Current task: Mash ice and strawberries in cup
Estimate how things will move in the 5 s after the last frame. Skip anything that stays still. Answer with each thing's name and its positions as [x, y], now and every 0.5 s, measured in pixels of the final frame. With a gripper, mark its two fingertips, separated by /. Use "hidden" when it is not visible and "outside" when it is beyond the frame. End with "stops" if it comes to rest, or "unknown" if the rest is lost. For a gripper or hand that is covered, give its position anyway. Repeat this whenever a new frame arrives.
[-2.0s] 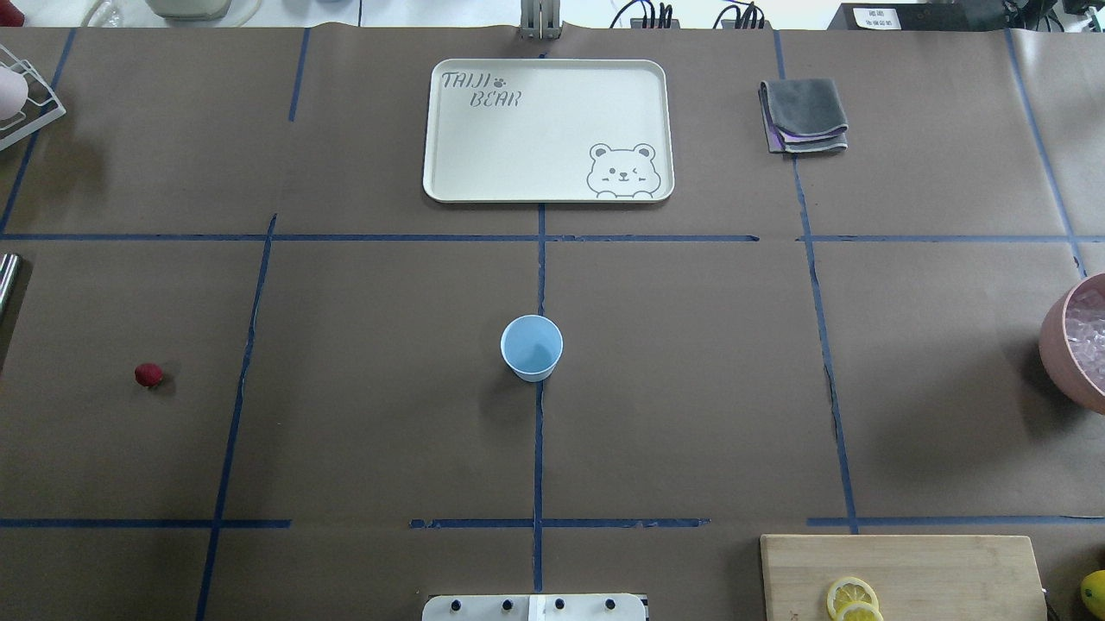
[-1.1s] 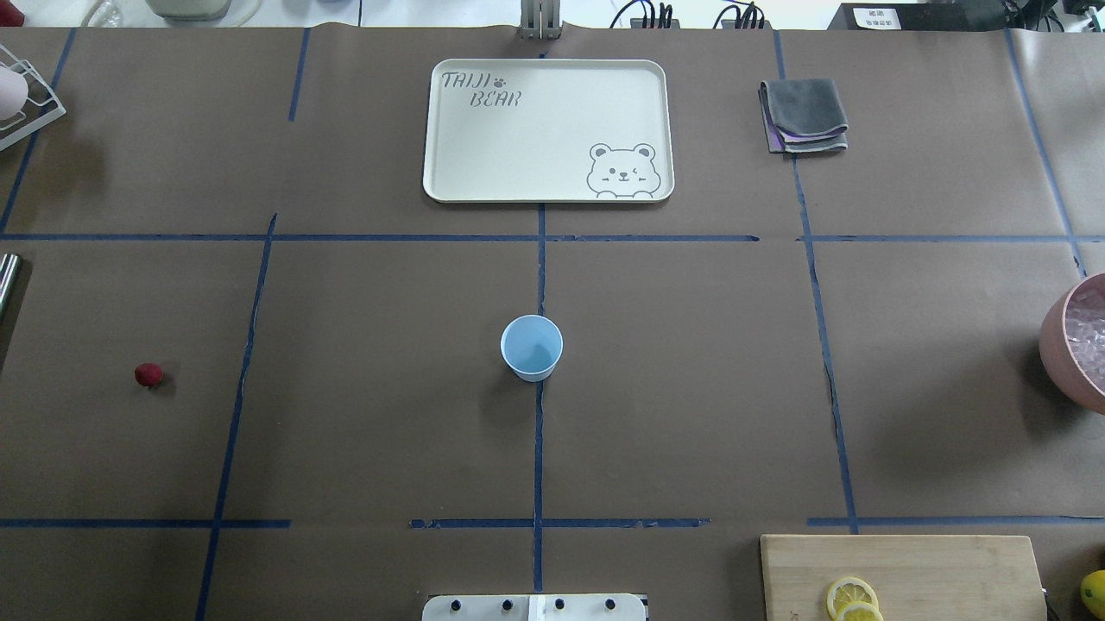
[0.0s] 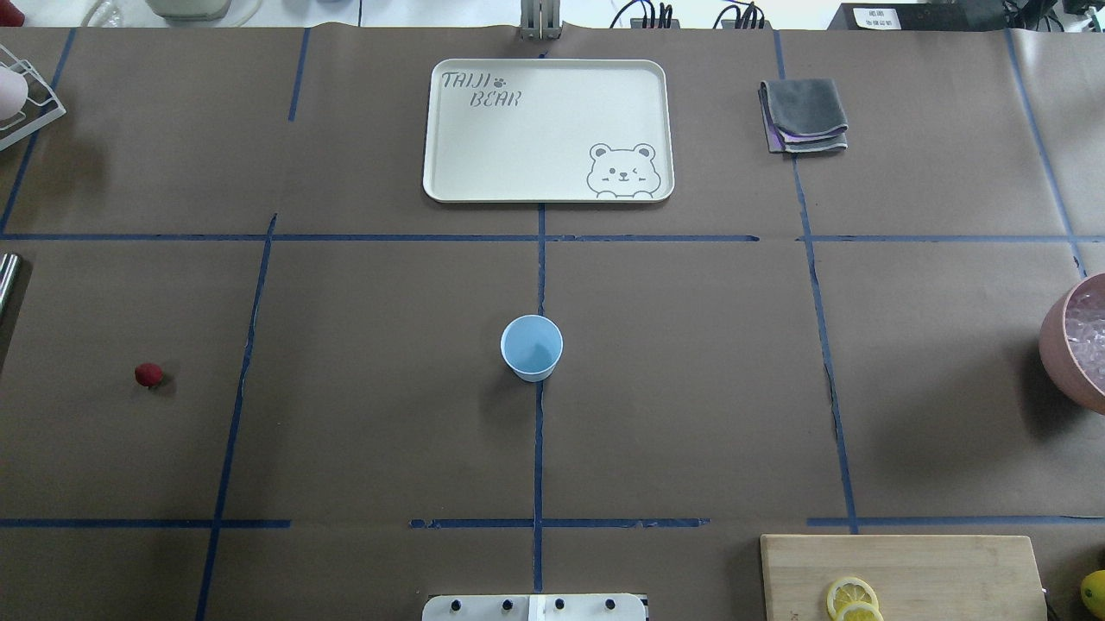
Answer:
clear ice cube: hidden hidden hidden hidden hidden hidden hidden hidden hidden [929, 298] [760, 307]
robot's right gripper: outside outside outside outside outside outside outside outside outside [996, 301]/[1015, 312] [737, 302]/[754, 315]

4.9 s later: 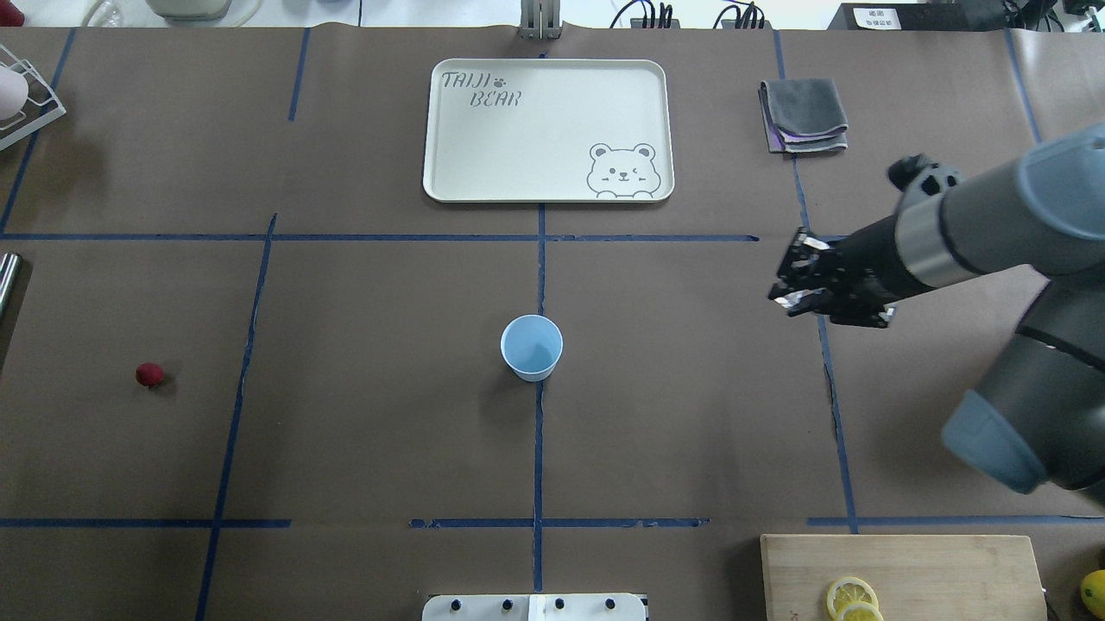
clear ice cube: [786, 302] [605, 335] [525, 349] [520, 352] stops
robot's right gripper: [774, 296]/[791, 309] [571, 343]/[587, 356] [524, 348]/[539, 361] [519, 341]/[537, 356] [521, 332]/[548, 354] [678, 300]/[719, 327] [925, 282]/[980, 292] [1090, 292]/outside outside outside outside

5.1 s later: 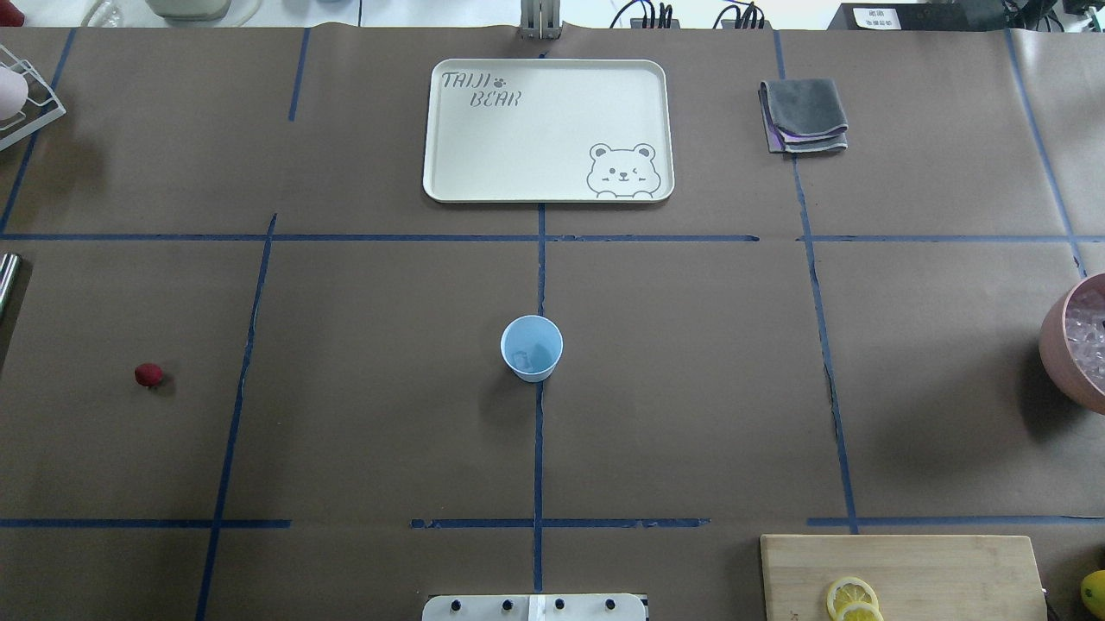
clear ice cube: hidden hidden hidden hidden [1005, 274] [802, 276] [681, 304] [608, 320] [545, 333] [532, 350] [540, 357]
robot's right gripper: outside outside outside outside [1058, 275]/[1079, 277] [802, 265]/[820, 273] [604, 314]/[622, 325] [532, 339]/[550, 350] [521, 338]/[540, 349] [514, 327]/[556, 351] [692, 290]/[742, 316]

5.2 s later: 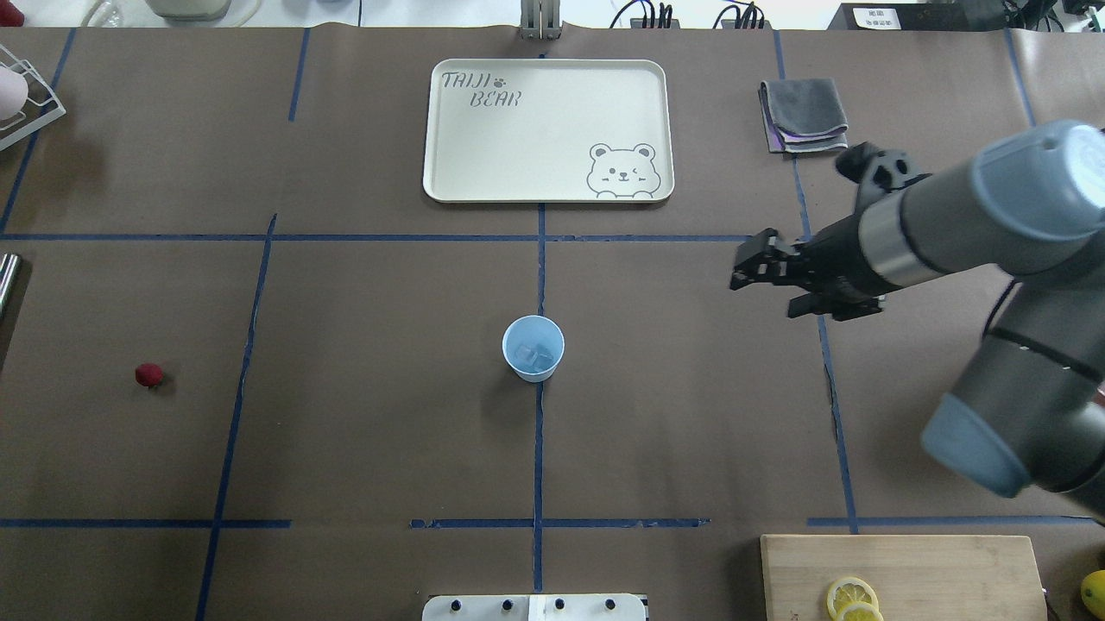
clear ice cube: hidden hidden hidden hidden hidden hidden hidden hidden hidden [896, 297] [652, 312]
robot's right gripper: [807, 278]/[863, 298] [1047, 295]/outside outside outside outside outside outside outside [1099, 314]/outside [868, 279]/[883, 293] [632, 302]/[648, 316]

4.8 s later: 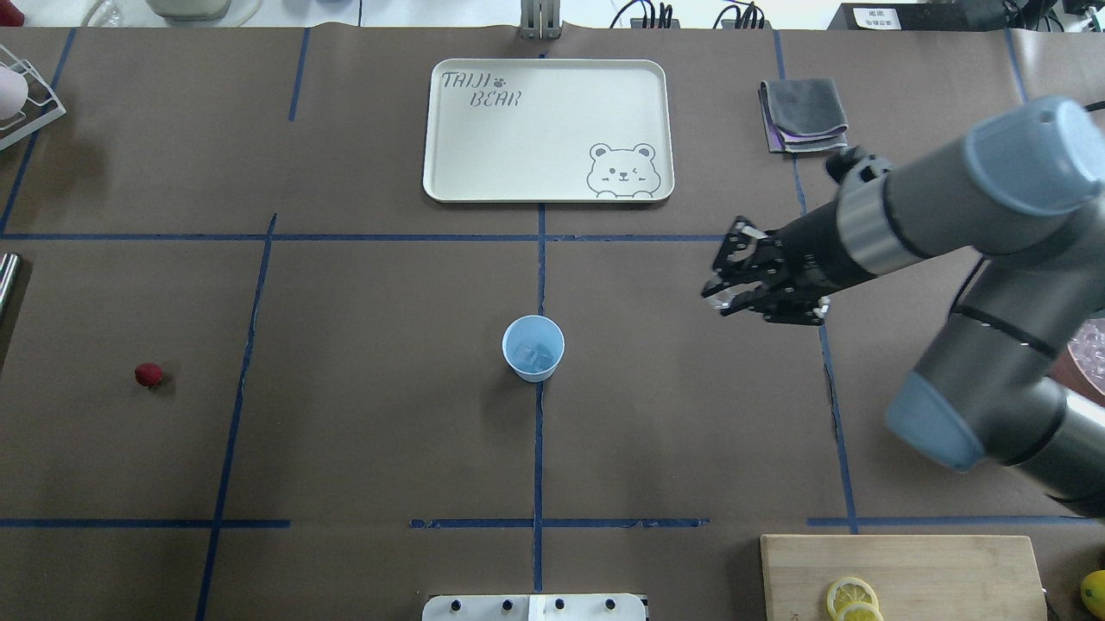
clear ice cube: [716, 302] [565, 326] [525, 336] [532, 350] stops
robot's left gripper: outside outside outside outside outside outside outside/[24, 305] [73, 334]/[134, 337] [127, 359]/[187, 358] [144, 364]/[204, 363] [146, 369]/[203, 368]
robot's right gripper: [719, 291]/[735, 306] [553, 317]/[569, 331] [513, 327]/[528, 340] [509, 323]/[532, 343] [515, 302]/[563, 344] [704, 238]/[761, 285] [863, 241]/[927, 273] [882, 242]/[946, 272] stops

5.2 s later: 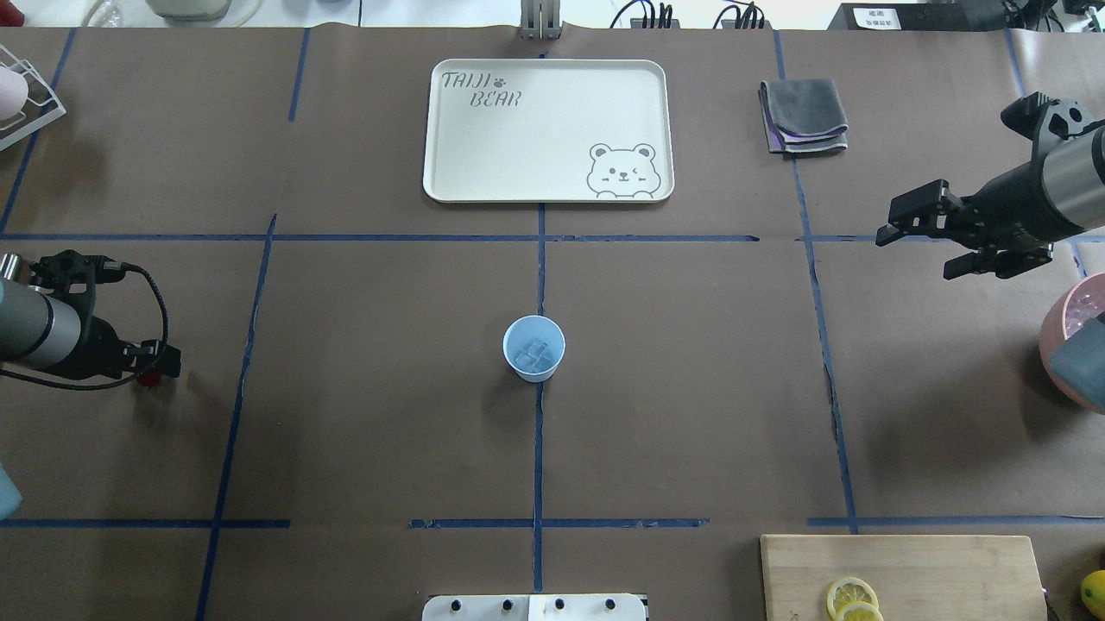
red strawberry: [149, 374] [244, 349] [339, 324] [439, 315] [509, 322] [514, 326] [521, 337] [525, 357] stops
robot's left gripper: [150, 370]/[202, 369] [173, 371]/[194, 370] [286, 324]/[305, 320] [457, 309]/[476, 301] [512, 317]/[532, 310] [516, 319]/[535, 312] [509, 321]/[541, 309] [497, 320]/[544, 302] [386, 265]/[431, 252] [144, 218]/[185, 221] outside
robot's right gripper: [880, 240]/[945, 270] [881, 239]/[946, 269] [883, 234]/[948, 264] [886, 230]/[950, 261] [885, 229]/[949, 260] [885, 229]/[949, 260] [887, 230]/[951, 261] [894, 227]/[958, 259] [968, 201]/[1038, 227] [1096, 187]/outside outside

